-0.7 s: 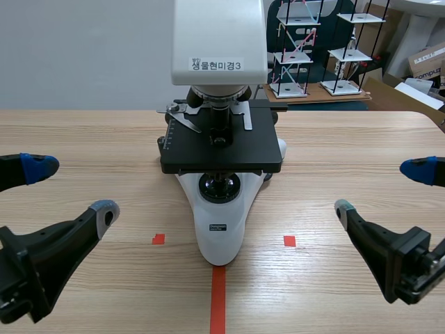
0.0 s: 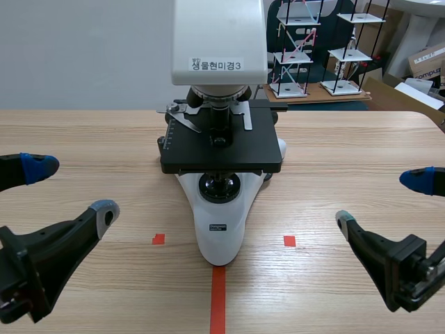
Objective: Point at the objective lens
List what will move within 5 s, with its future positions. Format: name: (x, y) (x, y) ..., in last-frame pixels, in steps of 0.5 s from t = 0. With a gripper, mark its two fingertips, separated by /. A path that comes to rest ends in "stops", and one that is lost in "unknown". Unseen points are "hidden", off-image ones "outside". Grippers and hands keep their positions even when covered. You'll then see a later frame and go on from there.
left gripper: (58, 165)/(115, 205) (85, 156)/(124, 183) (113, 147)/(133, 162) (141, 139)/(147, 144) (173, 137)/(178, 141) (194, 134)/(199, 138) (199, 129)/(204, 133) (204, 124)/(209, 127) stops

